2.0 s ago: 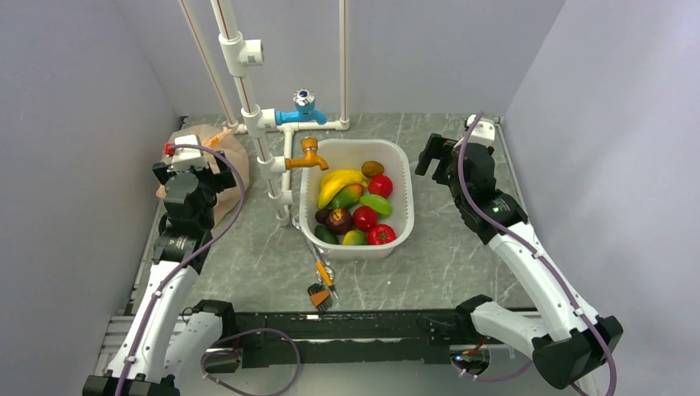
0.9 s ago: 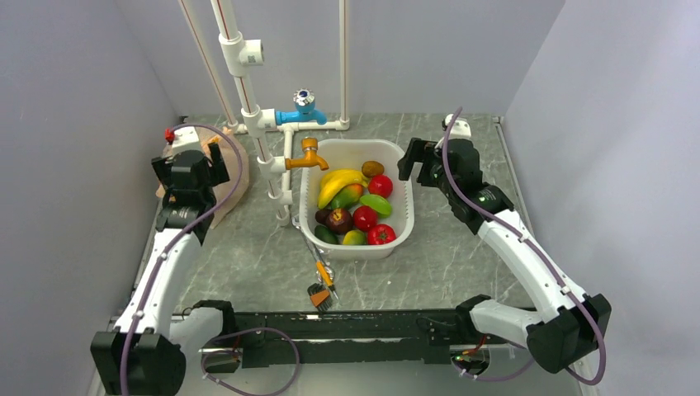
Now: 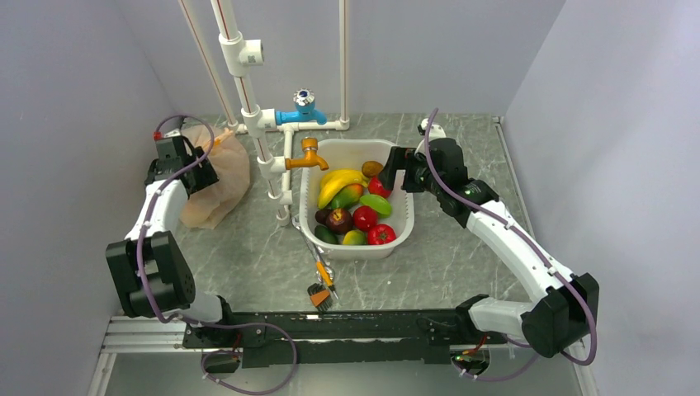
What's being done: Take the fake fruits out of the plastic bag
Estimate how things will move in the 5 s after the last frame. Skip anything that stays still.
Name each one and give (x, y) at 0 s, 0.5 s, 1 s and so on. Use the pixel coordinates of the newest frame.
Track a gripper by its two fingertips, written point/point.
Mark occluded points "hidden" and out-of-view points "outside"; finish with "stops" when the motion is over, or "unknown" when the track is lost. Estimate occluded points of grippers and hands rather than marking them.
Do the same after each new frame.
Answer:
translucent peach plastic bag: (208, 176) (208, 176) (208, 178) (223, 207) (234, 226) (238, 230) stops
robot's left gripper: (188, 189)/(211, 178) (199, 185)/(204, 183) (207, 184)/(207, 184) (228, 223)/(228, 223) (251, 232)/(256, 229) (198, 218)/(227, 206) (186, 210)/(215, 198) (201, 206)/(216, 200) (218, 204)/(218, 204) (216, 204)/(216, 204) (209, 205)/(209, 205)
robot's right gripper: (379, 175)/(409, 175) (373, 178)/(402, 177) (373, 182)/(404, 180) (374, 194)/(405, 189) (339, 218)/(368, 203) (283, 253)/(308, 227) (245, 247)/(268, 220) (234, 240)/(254, 214) (226, 231)/(245, 207) (231, 235)/(245, 218) (257, 233)/(259, 231)

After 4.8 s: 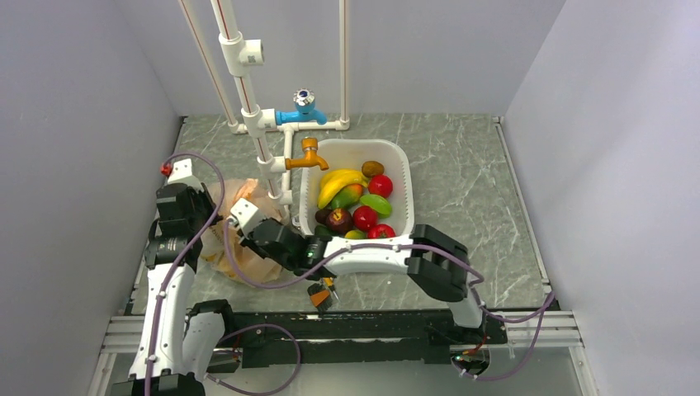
robot's left gripper: (213, 204)/(213, 204) (203, 206)/(203, 206) (214, 213)/(214, 213) (213, 212)/(213, 212) (200, 216)/(200, 216) (199, 215)/(199, 215) (200, 215)/(200, 215) (200, 215)/(200, 215) (198, 215)/(198, 215) (200, 214)/(208, 211) (209, 212)/(243, 210)
robot's right gripper: (250, 232)/(252, 230) (272, 247)/(273, 244) (231, 246)/(246, 221) (226, 239)/(233, 228) (262, 242)/(262, 241) (261, 256)/(268, 243) (229, 258)/(242, 230) (242, 247)/(253, 232) (276, 246)/(276, 246) (281, 251)/(282, 250) (279, 251)/(283, 245)

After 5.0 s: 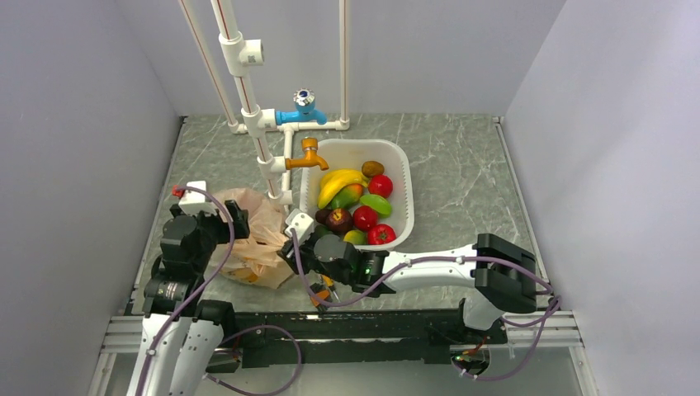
translucent peach plastic bag: (247, 237) (247, 237) (246, 240) (243, 241) (242, 240) (241, 239) (240, 232) (238, 238) (234, 237) (232, 240) (230, 242)
robot's left gripper: (212, 213)/(246, 211) (227, 220)/(228, 220) (211, 219)/(211, 219) (192, 232)/(206, 226) (214, 250)/(241, 241) (238, 243)/(239, 243) (194, 173)/(194, 173) (174, 198)/(174, 198) (188, 229)/(188, 229) stops
robot's right gripper: (277, 252)/(284, 243) (252, 268)/(267, 234) (265, 274)/(265, 272) (278, 268)/(278, 268) (273, 258)/(273, 258) (274, 260)/(274, 260) (268, 237)/(268, 236) (268, 204)/(268, 203) (286, 237)/(300, 222) (231, 251)/(244, 229) (229, 231)/(233, 225)

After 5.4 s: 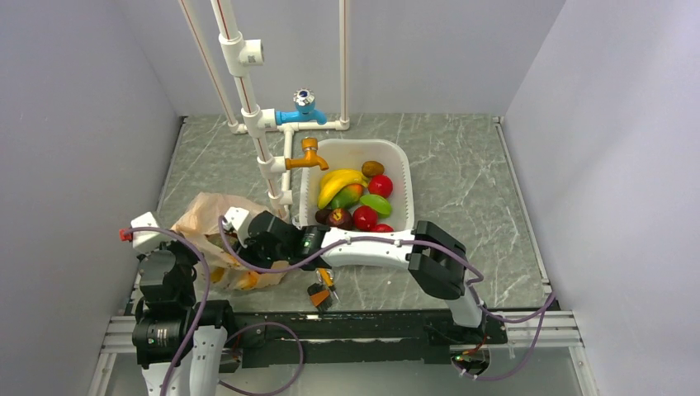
green netted melon: (219, 246) (218, 258) (217, 261) (217, 258) (222, 255) (224, 255) (226, 255) (226, 255) hidden hidden hidden
robot's left gripper: (179, 233)/(179, 233) (168, 241)/(168, 241) (167, 244)/(167, 244) (168, 243)/(168, 243) (169, 242)/(169, 242) stops
robot's right gripper: (243, 264)/(247, 258) (239, 292)/(244, 283) (245, 298)/(251, 288) (222, 273)/(229, 260) (241, 258)/(245, 253) (260, 276)/(268, 265) (272, 282)/(282, 269) (241, 276)/(250, 260) (240, 264)/(242, 259) (233, 292)/(234, 289) (239, 270)/(244, 254)

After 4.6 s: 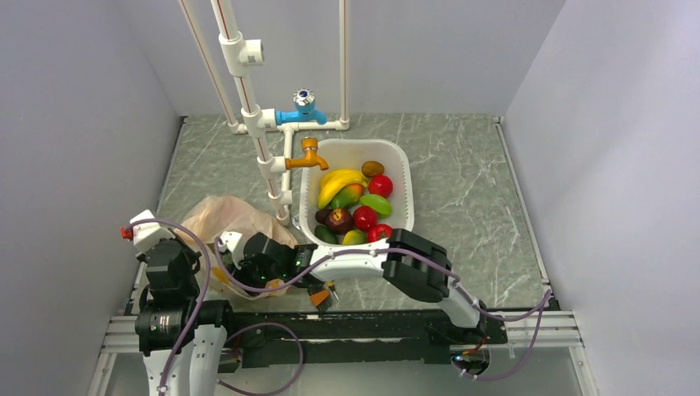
bunch of red-yellow lychees: hidden hidden hidden hidden hidden (234, 258) (222, 248) (223, 253) (232, 249) (272, 232) (326, 200)
robot's right gripper: (235, 289)/(238, 283) (240, 269)/(245, 252) (243, 270)/(245, 241) (245, 254)/(246, 243) (242, 246)/(243, 242) (234, 248)/(236, 245) (217, 224)/(219, 221) (222, 225)/(223, 223) (230, 221)/(230, 219) (263, 208)/(264, 206) (332, 178)/(334, 176)

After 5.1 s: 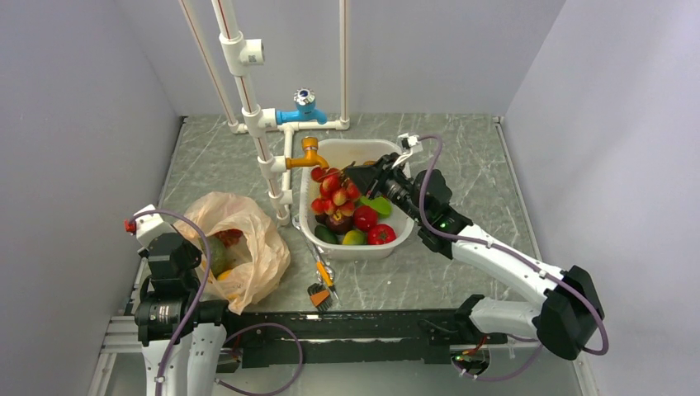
bunch of red-yellow lychees: (334, 193) (344, 183) stops
green netted melon: (214, 256) (214, 256) (214, 256) (214, 256) (214, 256) (214, 256) hidden (215, 258) (219, 259) (229, 251) hidden
robot's left gripper: (175, 240)/(175, 240) (175, 241)/(175, 241) (175, 241)/(175, 241) (174, 241)/(174, 241) (174, 241)/(174, 241) (174, 241)/(174, 241) (174, 241)/(174, 241) (175, 242)/(175, 242) (175, 241)/(175, 241) (192, 231)/(192, 231) (210, 213)/(210, 213)
robot's right gripper: (346, 168)/(348, 167) (347, 153)/(350, 153) (329, 162)/(341, 163) (336, 170)/(358, 167) (261, 274)/(275, 250) (224, 269)/(231, 256) (231, 263)/(233, 261) (240, 272)/(241, 267) (258, 285)/(260, 275) (238, 272)/(249, 249) (221, 262)/(235, 237)

